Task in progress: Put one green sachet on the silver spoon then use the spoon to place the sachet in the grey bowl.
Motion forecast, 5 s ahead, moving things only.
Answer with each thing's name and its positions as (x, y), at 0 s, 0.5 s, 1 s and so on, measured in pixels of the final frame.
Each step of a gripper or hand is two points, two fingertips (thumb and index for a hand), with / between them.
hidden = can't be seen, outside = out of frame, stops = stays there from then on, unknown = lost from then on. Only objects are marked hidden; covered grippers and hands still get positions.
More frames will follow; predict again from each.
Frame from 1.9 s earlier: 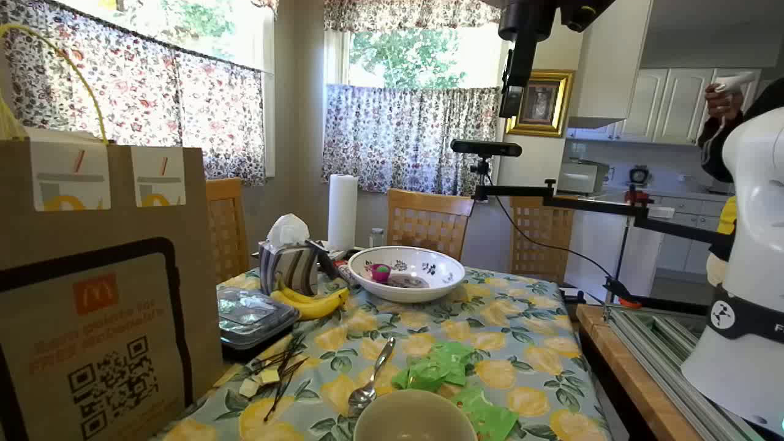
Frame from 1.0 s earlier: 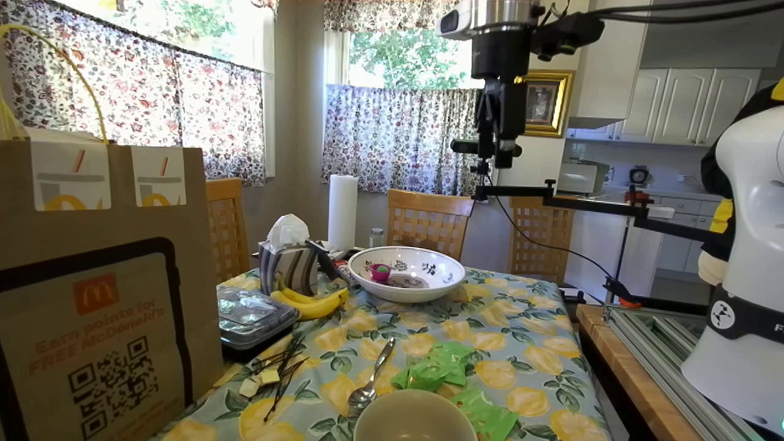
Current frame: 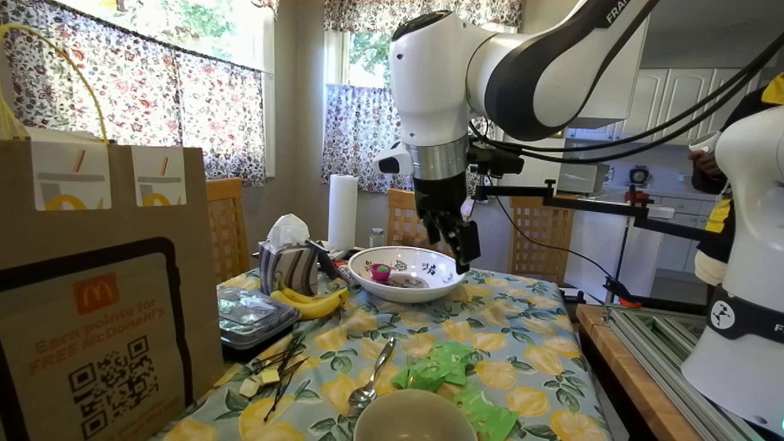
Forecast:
green sachet: (418, 377) (418, 377) (418, 377) (418, 377) (418, 377) (416, 377) (411, 374) (405, 359) (398, 336) (388, 330) (375, 338)
human operator's hand: (701, 151)/(690, 156) (706, 158)/(695, 163) (711, 164)/(700, 171) (716, 173)/(706, 180) (723, 184)/(713, 190) (725, 190)/(715, 195) (723, 182)/(713, 186) (719, 173)/(710, 178) (716, 169)/(706, 174) (717, 171)/(708, 177) (722, 181)/(714, 186)
gripper: (436, 243)/(462, 271) (410, 258)/(437, 288) (404, 307)/(443, 338) (408, 315)/(448, 346) (415, 342)/(456, 374) (418, 351)/(445, 376) (430, 371)/(435, 376) (427, 363)/(427, 364) (424, 335)/(425, 335) (412, 324)/(412, 324) (399, 333)/(400, 333)

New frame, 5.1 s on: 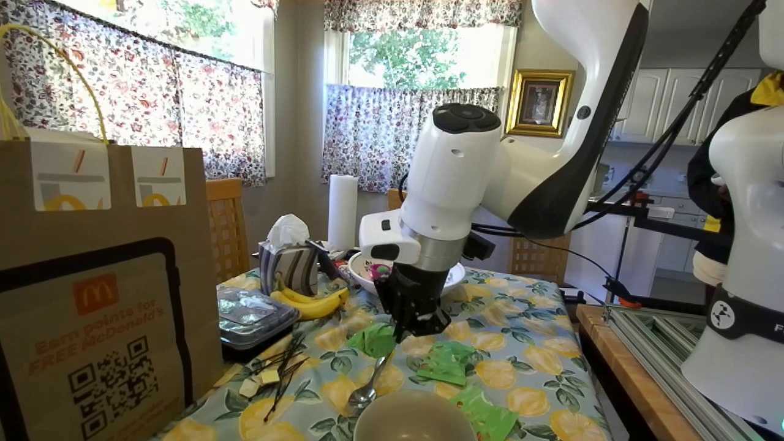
green sachet: (374, 339) (365, 361) (358, 377) (360, 383) stops
human operator's hand: (723, 183)/(715, 187) (728, 191)/(720, 196) outside outside (718, 172)/(709, 176) (702, 171)/(688, 180) (696, 162)/(682, 170) (684, 179)/(670, 188) (685, 186)/(670, 196) stops
gripper: (399, 336)/(399, 337) (390, 356)/(391, 357) (384, 371)/(384, 371) (384, 378)/(388, 381) (372, 367)/(403, 386) (389, 333)/(429, 362) (397, 324)/(435, 351) (389, 318)/(425, 344) (374, 330)/(409, 356) (371, 351)/(408, 377) (373, 354)/(410, 378)

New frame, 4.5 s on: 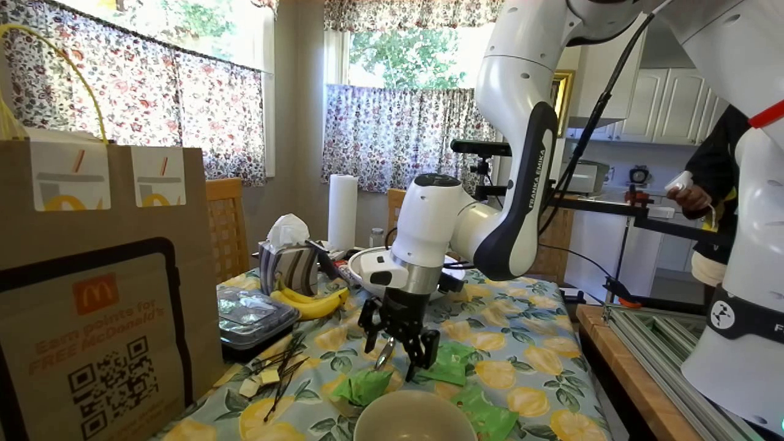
green sachet: (363, 387) (363, 387) (363, 387) (361, 386) (344, 378) (341, 376) (338, 371) (343, 365) (348, 359) (360, 349) (369, 353)
silver spoon: (372, 377) (372, 377) (372, 377) (371, 377) (361, 371) (358, 368) (355, 362) (358, 356) (363, 349) (373, 338) (380, 338)
human operator's hand: (684, 185)/(669, 194) (684, 186)/(669, 194) (684, 186)/(669, 195) (685, 186)/(670, 195) (688, 180)/(672, 189) (691, 171)/(675, 179) (692, 163)/(676, 172) (695, 150)/(680, 158) (698, 137)/(684, 145) (701, 127)/(689, 135) outside
gripper: (370, 351)/(408, 377) (373, 354)/(410, 378) (367, 347)/(402, 369) (372, 359)/(386, 368) (374, 362)/(380, 366) (372, 357)/(378, 361) (365, 350)/(371, 354) (362, 346)/(369, 351) (372, 336)/(379, 340) (380, 323)/(387, 327) (383, 319)/(391, 323)

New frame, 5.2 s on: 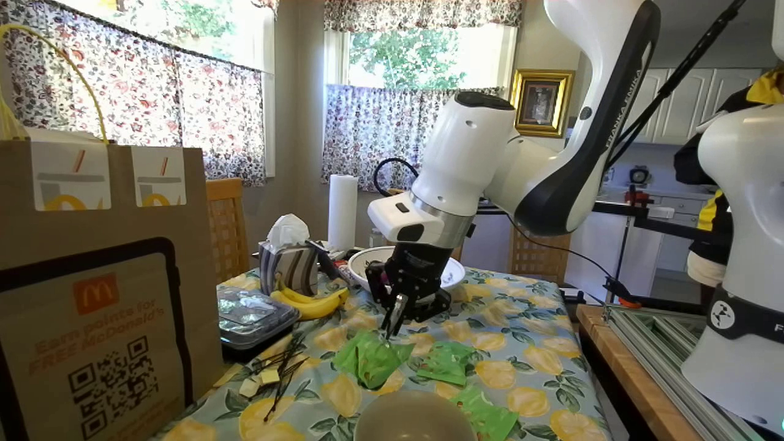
green sachet: (372, 359) (387, 386) (402, 402) (417, 418) (428, 430) (428, 433) stops
silver spoon: (383, 342) (396, 365) (414, 372) (432, 379) (441, 376) (423, 347) (405, 319) (399, 323) (394, 335) (390, 364) (387, 374)
human operator's hand: outside outside outside outside outside outside (692, 130)/(679, 138) (687, 148)/(673, 156) (682, 168)/(667, 175) (684, 174)/(668, 181) (686, 176)/(669, 184)
gripper: (385, 325)/(393, 329) (392, 343)/(401, 346) (411, 354)/(420, 355) (433, 343)/(443, 344) (433, 331)/(443, 331) (422, 312)/(432, 313) (416, 290)/(424, 295) (414, 289)/(420, 295) (409, 322)/(415, 328) (407, 349)/(413, 354) (400, 352)/(408, 359)

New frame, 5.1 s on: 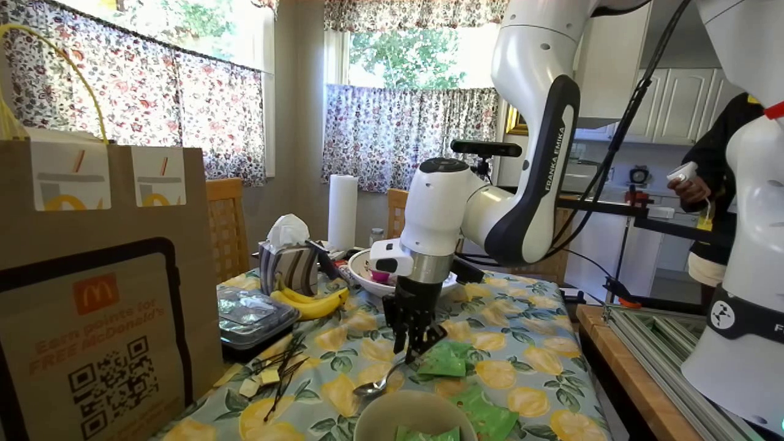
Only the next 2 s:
human operator's hand: (686, 176)/(669, 185) (699, 132)/(686, 140) (712, 113)/(701, 121) (712, 99)/(699, 107) (717, 99)/(703, 109)
gripper: (399, 351)/(409, 360) (391, 344)/(417, 370) (414, 346)/(444, 381) (439, 329)/(464, 366) (453, 302)/(477, 338)

